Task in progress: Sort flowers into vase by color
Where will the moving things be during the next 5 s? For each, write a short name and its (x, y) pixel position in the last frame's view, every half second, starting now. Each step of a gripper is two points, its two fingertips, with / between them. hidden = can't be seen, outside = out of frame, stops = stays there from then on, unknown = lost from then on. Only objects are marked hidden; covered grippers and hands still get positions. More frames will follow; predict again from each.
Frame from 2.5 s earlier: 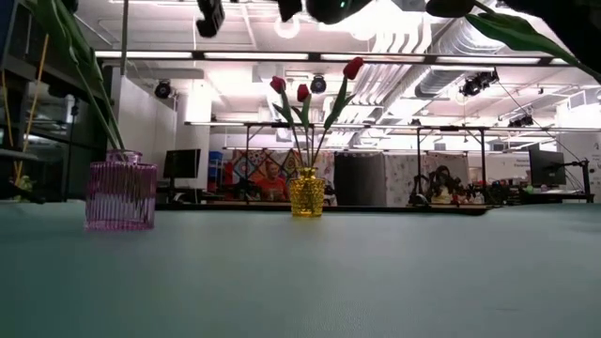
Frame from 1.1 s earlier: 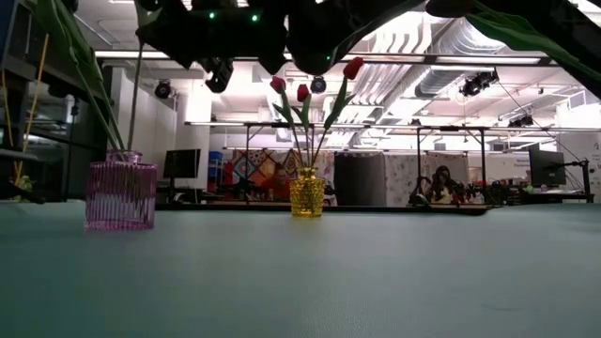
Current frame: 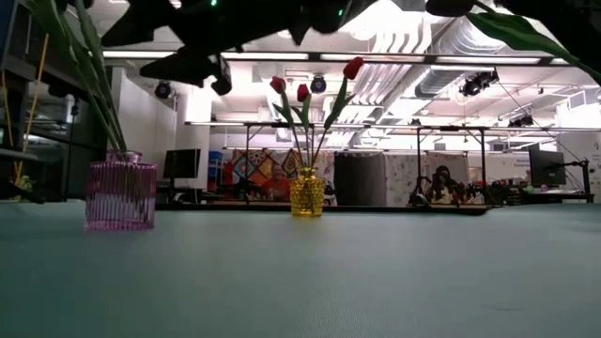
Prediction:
dark purple tulip with green stem: (101, 80) (106, 80) (105, 80) (105, 80) (105, 80) (105, 80) (105, 80) (105, 80) (108, 79) (119, 77) (123, 77)
leafy tulip with green stem: (90, 71) (90, 71) (90, 71) (90, 71) (90, 71) (90, 71) (90, 71) (91, 71) (94, 70) (105, 65) (110, 64)
robot's left gripper: outside outside outside outside outside outside outside (95, 45)/(95, 45) (96, 78)/(96, 78) (124, 126)/(124, 126) (132, 142)/(132, 142)
robot's right gripper: (110, 41)/(141, 69) outside/(205, 28) outside outside outside outside outside outside outside outside outside

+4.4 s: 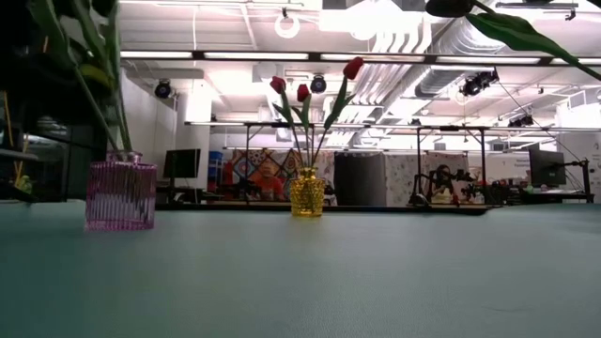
robot's left gripper: (117, 114)/(117, 114) (131, 139)/(131, 139) (133, 153)/(133, 153) (145, 132)/(145, 132) (146, 119)/(146, 119) (140, 109)/(140, 109) (143, 115)/(143, 115) stops

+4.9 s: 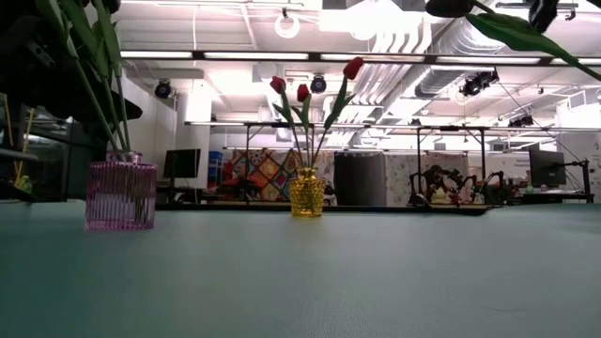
robot's left gripper: (141, 117)/(141, 117) (141, 117)/(141, 117) (141, 117)/(141, 117) (141, 117)/(141, 117) (141, 117)/(141, 117) (140, 115)/(140, 115) (138, 77)/(138, 77) stops
robot's right gripper: outside (484, 11)/(484, 11) (467, 46)/(467, 46) (468, 63)/(468, 63) (469, 100)/(469, 100) (475, 72)/(475, 72) (475, 83)/(475, 83) stops

